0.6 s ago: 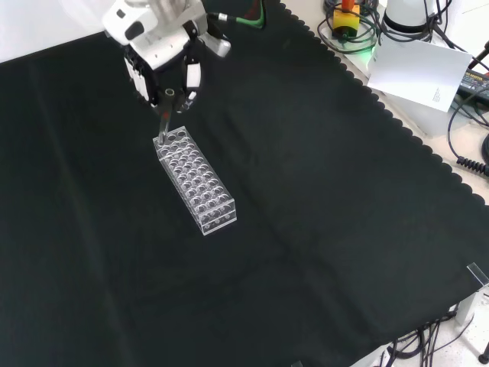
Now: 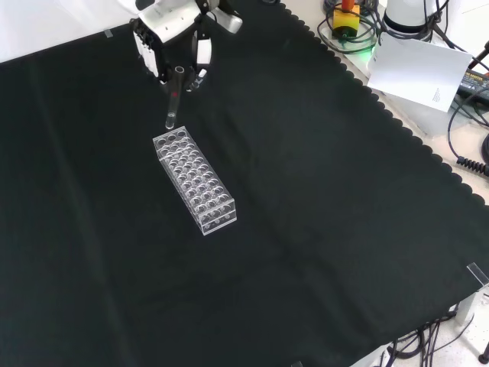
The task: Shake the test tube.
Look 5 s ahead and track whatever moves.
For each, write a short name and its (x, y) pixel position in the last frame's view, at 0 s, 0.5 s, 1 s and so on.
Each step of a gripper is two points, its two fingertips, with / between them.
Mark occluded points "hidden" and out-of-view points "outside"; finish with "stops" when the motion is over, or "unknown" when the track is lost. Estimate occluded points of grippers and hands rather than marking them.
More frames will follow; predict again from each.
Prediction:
clear test tube: (175, 98) (176, 100) (178, 101) (179, 103) (150, 41) (151, 33) (162, 78) (171, 94) (180, 111) (154, 69) (145, 47)
robot gripper: (168, 90)/(183, 86) (170, 93)/(185, 88) (171, 95)/(186, 91) (173, 97)/(188, 94) (144, 37)/(158, 34) (145, 29)/(159, 26) (155, 72)/(170, 69) (165, 88)/(180, 85) (174, 104)/(189, 101) (147, 64)/(162, 61) (138, 44)/(154, 41)

